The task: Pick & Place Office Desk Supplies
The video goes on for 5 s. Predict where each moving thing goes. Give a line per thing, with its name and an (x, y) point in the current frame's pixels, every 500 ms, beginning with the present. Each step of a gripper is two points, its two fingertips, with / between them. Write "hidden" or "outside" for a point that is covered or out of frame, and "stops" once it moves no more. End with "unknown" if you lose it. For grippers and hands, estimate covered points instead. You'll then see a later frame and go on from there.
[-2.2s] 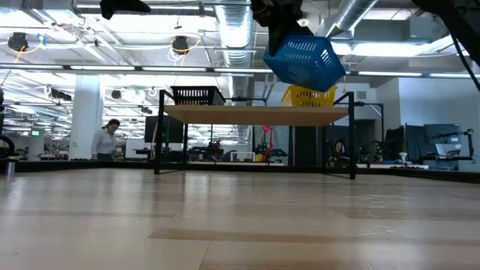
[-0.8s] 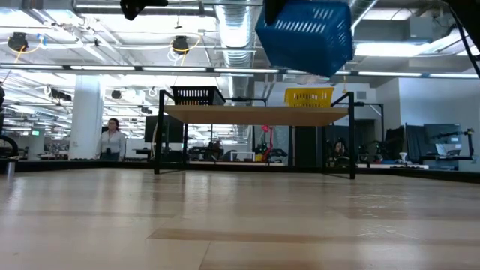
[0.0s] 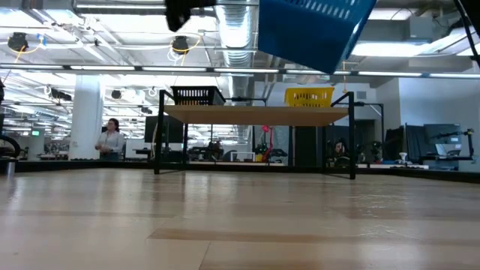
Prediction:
blue plastic basket: (315, 21) (313, 18) (307, 14) (297, 15) (291, 17) (292, 17) (293, 16) (294, 14) (295, 13) (298, 12) (301, 10)
robot's left gripper: (215, 2)/outside (218, 6)/outside (217, 19)/outside (220, 21)/outside (228, 29)/(226, 3) (225, 33)/(229, 13) (233, 29)/(237, 12) (244, 15)/outside (248, 11)/outside (250, 17)/outside (255, 18)/(259, 1)
robot's right gripper: (280, 2)/(280, 2) outside outside outside outside outside outside outside stops

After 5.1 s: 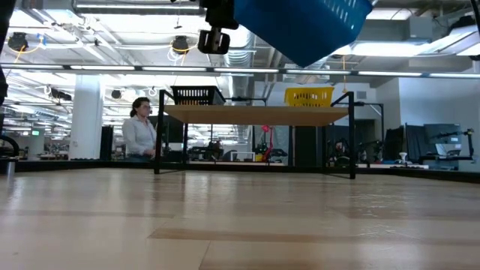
blue plastic basket: (301, 10) (298, 5) (294, 2) (282, 9) (254, 37) (250, 60) (249, 69) (249, 79) (249, 86) (249, 92) (249, 94)
robot's left gripper: (257, 15)/(260, 2) (267, 8)/(267, 7) outside (254, 22)/(254, 22) (235, 42)/(235, 42) (231, 64)/(231, 64) (230, 69)/(230, 69) (232, 78)/(232, 78) (231, 85)/(231, 85) (226, 89)/(229, 87) (230, 66)/(236, 61)

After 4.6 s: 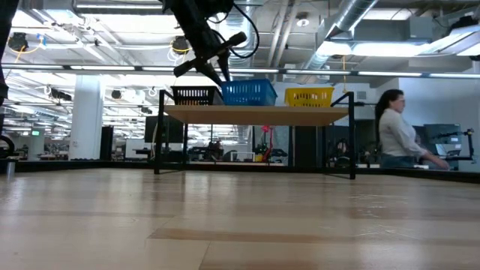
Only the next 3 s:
robot's left gripper: (225, 89)/(230, 87) (229, 45)/(235, 40) outside outside (135, 17)/(127, 4) (132, 55)/(124, 45) (130, 58)/(120, 50)
robot's right gripper: outside outside outside outside (376, 27)/(372, 55) (363, 70)/(360, 94) (362, 94)/(359, 111)

